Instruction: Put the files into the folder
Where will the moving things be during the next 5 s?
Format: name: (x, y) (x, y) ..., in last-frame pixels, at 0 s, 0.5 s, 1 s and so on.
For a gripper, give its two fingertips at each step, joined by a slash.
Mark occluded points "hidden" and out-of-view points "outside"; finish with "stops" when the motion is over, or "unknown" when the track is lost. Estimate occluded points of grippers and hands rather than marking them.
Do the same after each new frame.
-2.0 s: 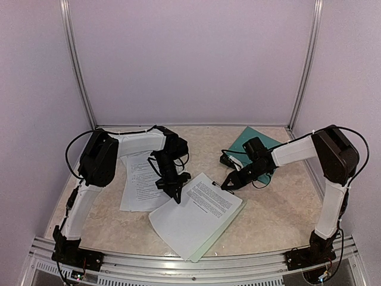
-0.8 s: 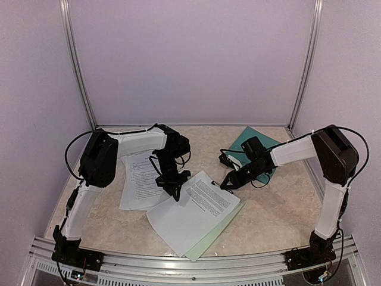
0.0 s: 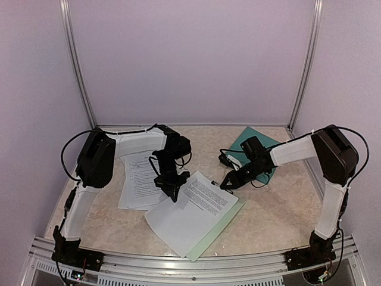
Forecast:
robot's left gripper: (175, 202)/(175, 202) (177, 202)/(177, 202) (178, 200)/(178, 200) (179, 198)/(179, 198) (181, 199)/(181, 199) stops

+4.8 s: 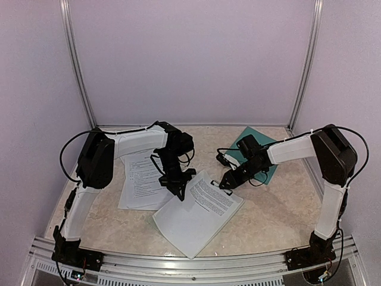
printed white sheet: (198, 212) (198, 212) (196, 213) (200, 210) (208, 198) (205, 187) stops
pale green clipboard: (196, 214) (196, 214) (196, 214) (200, 211) (209, 198) (206, 188) stops
robot's left gripper: (183, 200)/(183, 200) (182, 200)/(182, 200) (171, 196)/(185, 199) (149, 172)/(169, 179) (140, 160)/(163, 167) (138, 159)/(160, 164) (144, 152)/(167, 156) (148, 155)/(171, 158) stops
robot's right gripper: (220, 187)/(224, 185) (218, 187)/(225, 184) (218, 188)/(224, 184) (224, 186)/(226, 184) (225, 175)/(227, 173) (219, 163)/(222, 158) (224, 159)/(235, 145) (228, 156)/(238, 145) (223, 155)/(233, 145) (224, 159)/(232, 151) (228, 157)/(234, 150)

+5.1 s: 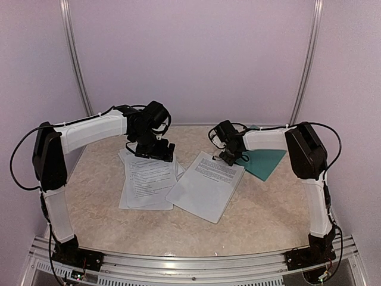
printed white sheet: (205, 187) (205, 187) (205, 187) (200, 190) (194, 194) (194, 195) (194, 195) (192, 195) (189, 195) (185, 195) (185, 195)
pale green clipboard: (206, 187) (206, 187) (206, 187) (200, 191) (194, 195) (194, 195) (194, 195) (192, 195) (189, 195) (185, 195) (185, 195)
teal folder: (258, 153) (259, 152) (261, 152) (265, 160) (270, 168) (251, 167) (232, 166) (219, 166) (213, 167) (206, 169) (207, 171)
stack of printed papers: (149, 175) (149, 175) (149, 175) (149, 175) (148, 175) (148, 175) (148, 175) (147, 175) (144, 175) stops
robot's left gripper: (150, 157)/(172, 160) (151, 158)/(172, 161) (151, 158)/(172, 161) (151, 157)/(172, 160) (152, 151)/(172, 152) (156, 141)/(176, 142) (191, 103)/(213, 105) (208, 146)/(229, 148) (212, 158)/(233, 161) (209, 166)/(230, 172) (190, 159)/(211, 165)
robot's right gripper: (228, 158)/(235, 150) (232, 159)/(236, 154) (236, 154)/(236, 154) (239, 164)/(239, 163) (246, 168)/(246, 168) (225, 178)/(225, 178) (210, 191)/(210, 190) (198, 193)/(198, 193) (192, 195)/(192, 195) (186, 195)/(186, 195) (186, 195)/(186, 195)

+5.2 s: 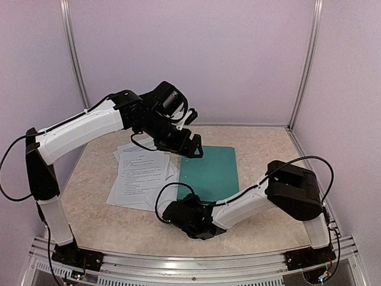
robot's left gripper: (180, 151)/(202, 155) (171, 146)/(193, 149) (165, 156)/(187, 157) (183, 176)/(201, 186) (190, 189)/(198, 206) (190, 191)/(193, 206) (190, 192)/(192, 203) (192, 190)/(193, 201) (192, 191)/(193, 200) (196, 191)/(197, 198) (197, 192)/(197, 192)
robot's right gripper: (192, 201)/(190, 195) (194, 197)/(198, 181) (210, 205)/(221, 187) (242, 170)/(261, 163) (244, 169)/(260, 165) (241, 170)/(257, 167) (240, 174)/(256, 170) (238, 176)/(253, 172) stops

